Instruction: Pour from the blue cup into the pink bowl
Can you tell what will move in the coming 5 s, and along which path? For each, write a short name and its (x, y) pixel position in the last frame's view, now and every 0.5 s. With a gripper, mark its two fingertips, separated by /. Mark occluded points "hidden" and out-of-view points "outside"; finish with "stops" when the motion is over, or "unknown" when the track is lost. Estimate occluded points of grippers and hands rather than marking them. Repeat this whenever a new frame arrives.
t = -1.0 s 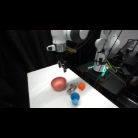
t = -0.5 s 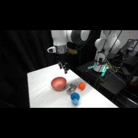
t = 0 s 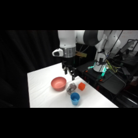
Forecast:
blue cup: (75, 99) (75, 99) (75, 99) (75, 99) (75, 98) (73, 96) (70, 87) (66, 78) (62, 71) (61, 68) (61, 66)
gripper: (66, 73)/(72, 79) (72, 83)/(82, 90) (76, 91)/(87, 99) (78, 97)/(87, 105) (78, 99)/(83, 104) (76, 99)/(77, 100) (71, 89)/(71, 89) (70, 78)/(70, 78) (62, 69)/(62, 69) (61, 65)/(61, 65) (63, 63)/(63, 63)

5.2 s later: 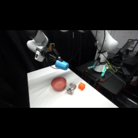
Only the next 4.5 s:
blue cup: (62, 65) (60, 67) (62, 79) (63, 88) (63, 91) (67, 93) (68, 96) (69, 98) (70, 97) (71, 97)
gripper: (63, 62)/(63, 62) (60, 63)/(61, 63) (65, 75)/(65, 74) (66, 91)/(66, 91) (65, 92)/(65, 93) (69, 95)/(69, 95) (70, 98)/(70, 98) (71, 100)/(71, 100) (71, 93)/(75, 100) (69, 81)/(75, 88)

